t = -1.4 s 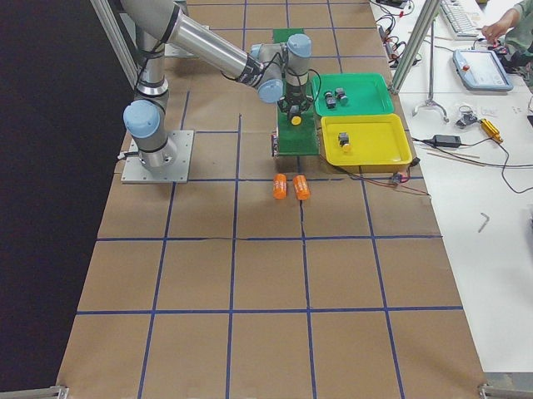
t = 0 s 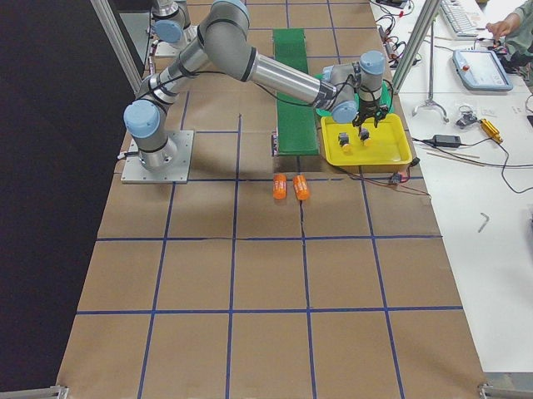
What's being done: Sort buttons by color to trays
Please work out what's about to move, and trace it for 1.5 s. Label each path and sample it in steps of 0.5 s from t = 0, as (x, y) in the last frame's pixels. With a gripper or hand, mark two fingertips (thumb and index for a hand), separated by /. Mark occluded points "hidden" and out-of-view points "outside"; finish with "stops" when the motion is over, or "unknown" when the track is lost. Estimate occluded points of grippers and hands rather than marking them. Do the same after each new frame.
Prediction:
human hand: (491, 31)/(486, 27) (485, 37)/(480, 34) (482, 40)/(478, 38) (482, 41)/(477, 39)
robot's right gripper: (359, 129)/(374, 125) (337, 106)/(359, 111) (315, 84)/(331, 98) (296, 68)/(300, 85)

